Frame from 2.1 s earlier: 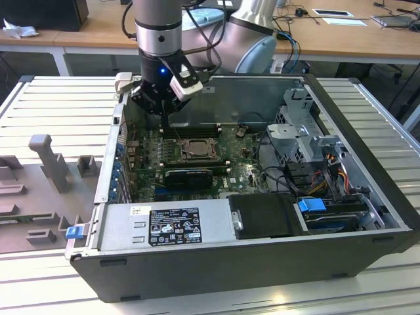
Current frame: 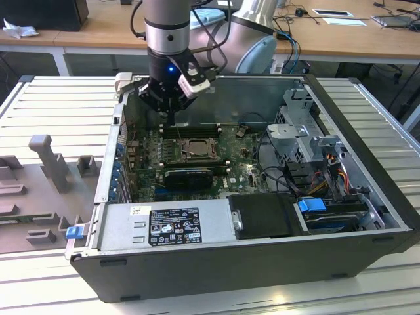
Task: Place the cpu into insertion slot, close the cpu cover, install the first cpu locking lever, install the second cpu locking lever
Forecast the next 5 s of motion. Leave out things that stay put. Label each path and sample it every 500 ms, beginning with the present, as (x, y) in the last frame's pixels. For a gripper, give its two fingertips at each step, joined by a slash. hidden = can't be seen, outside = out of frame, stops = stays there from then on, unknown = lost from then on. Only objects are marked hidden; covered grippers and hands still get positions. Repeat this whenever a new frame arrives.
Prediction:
first metal cpu locking lever: (179, 134) (179, 134) (180, 133) (182, 133) (186, 133) (190, 133) (194, 133) stops
gripper: (171, 125)/(171, 125) (172, 125)/(172, 125) (173, 125)/(172, 125) (173, 125)/(173, 125) (174, 125)/(174, 125) (178, 125)/(177, 125) (181, 126)/(181, 126) (192, 128)/(192, 128) (192, 132)/(192, 132) stops

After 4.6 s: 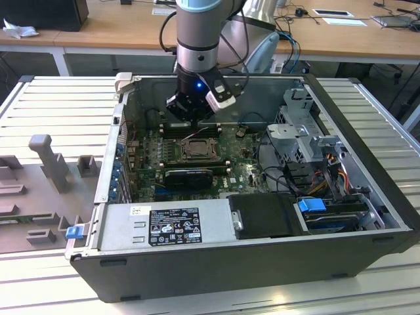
gripper: (193, 132)/(193, 132) (195, 131)/(195, 131) (198, 130)/(197, 130) (200, 131)/(200, 131) (203, 132)/(202, 133) (203, 133)/(203, 133) (203, 133)/(203, 133) (203, 133)/(203, 133) (204, 134)/(203, 134) stops

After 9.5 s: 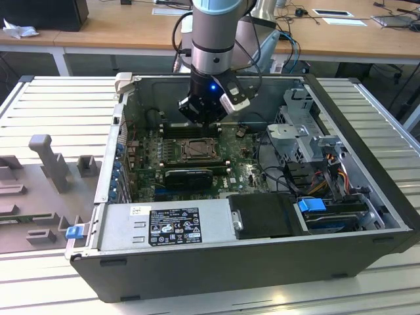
gripper: (205, 134)/(204, 134) (205, 135)/(205, 135) (206, 131)/(206, 131) (207, 138)/(207, 138) (207, 146)/(206, 146) (205, 150)/(205, 150) (201, 151)/(200, 151) (201, 151)/(200, 151) (199, 151)/(199, 152) (198, 154)/(198, 154) (192, 155)/(192, 155)

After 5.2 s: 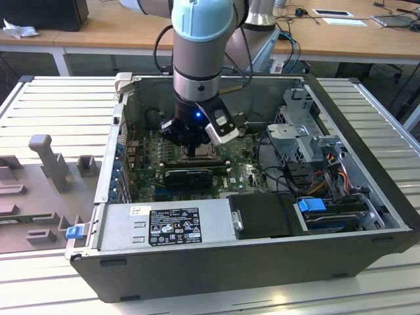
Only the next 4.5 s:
gripper: (191, 155)/(191, 155) (186, 156)/(186, 156) (185, 159)/(184, 159) (184, 161)/(183, 161) (183, 161)/(183, 161) (182, 161)/(181, 161) (181, 161)/(181, 161) (181, 161)/(181, 161) (181, 154)/(181, 154) (181, 151)/(181, 151)

